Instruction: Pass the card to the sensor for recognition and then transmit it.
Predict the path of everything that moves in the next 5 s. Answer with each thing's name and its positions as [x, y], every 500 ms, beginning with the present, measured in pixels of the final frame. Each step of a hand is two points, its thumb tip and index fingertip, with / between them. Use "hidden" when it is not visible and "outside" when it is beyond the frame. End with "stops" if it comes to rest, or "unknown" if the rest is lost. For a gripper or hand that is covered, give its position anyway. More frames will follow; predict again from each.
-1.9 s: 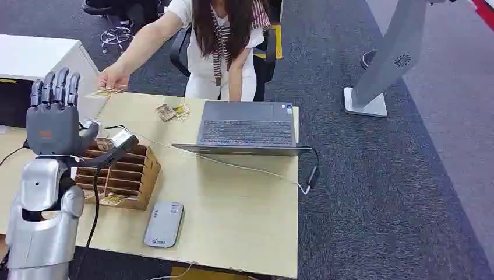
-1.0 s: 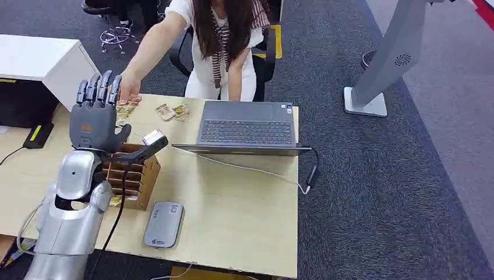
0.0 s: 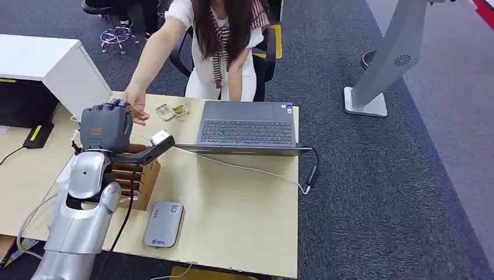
yellow patterned card: [127, 112] [132, 131] [143, 156] [157, 181] [170, 207] [169, 208] [168, 207] [167, 209] [164, 211] [162, 196] [160, 176]
robot hand: [129, 114]/[125, 105] [131, 133]/[129, 126] [143, 157]/[142, 150] [158, 182]/[158, 174] [173, 207]/[174, 199] [172, 208]/[173, 200] [170, 208]/[171, 200] [170, 209]/[171, 202] [169, 213]/[169, 206] [165, 198]/[165, 190] [161, 178]/[159, 170]
human hand on the left: [128, 110]/[134, 118] [212, 100]/[212, 109] [233, 97]/[231, 108] [237, 96]/[235, 110] [241, 96]/[240, 111] [241, 97]/[239, 111] [241, 97]/[239, 111] [241, 97]/[239, 111] [241, 97]/[239, 112] [240, 96]/[237, 111] [240, 95]/[235, 109]

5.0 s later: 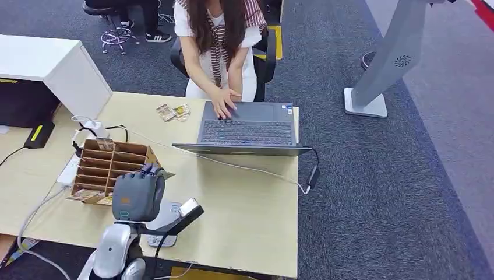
yellow patterned card: [160, 176] [126, 111] [113, 101] [135, 104] [157, 108] [165, 110] [172, 111] [174, 111] stops
robot hand: [161, 178]/[159, 170] [124, 114]/[122, 105] [114, 105]/[110, 96] [125, 137]/[116, 111] [136, 168]/[121, 125] [133, 220]/[129, 175] [118, 229]/[113, 184] [115, 224]/[105, 179] [115, 219]/[101, 174] stops
human hand on the left: [240, 95]/[235, 109] [144, 78]/[156, 107] [104, 69]/[118, 104] [130, 84]/[135, 105] [155, 100]/[151, 107] [169, 105]/[163, 112] [176, 105]/[173, 116] [180, 104]/[174, 116] [182, 104]/[173, 117] stops

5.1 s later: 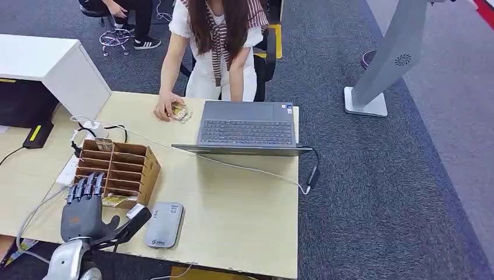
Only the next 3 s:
yellow patterned card: [113, 200] [115, 199] [117, 200] [117, 190] hidden [121, 109] [115, 106]
robot hand: [117, 217]/[102, 174] [110, 203]/[110, 195] [110, 203]/[108, 193] [107, 183]/[103, 176] [111, 145]/[106, 138] [114, 110]/[113, 101] [110, 109]/[108, 99]
human hand on the left: [184, 104]/[172, 117] [184, 104]/[172, 117] [184, 104]/[172, 117] [184, 104]/[172, 117] [174, 99]/[164, 115] [130, 80]/[132, 109] [114, 92]/[116, 106]

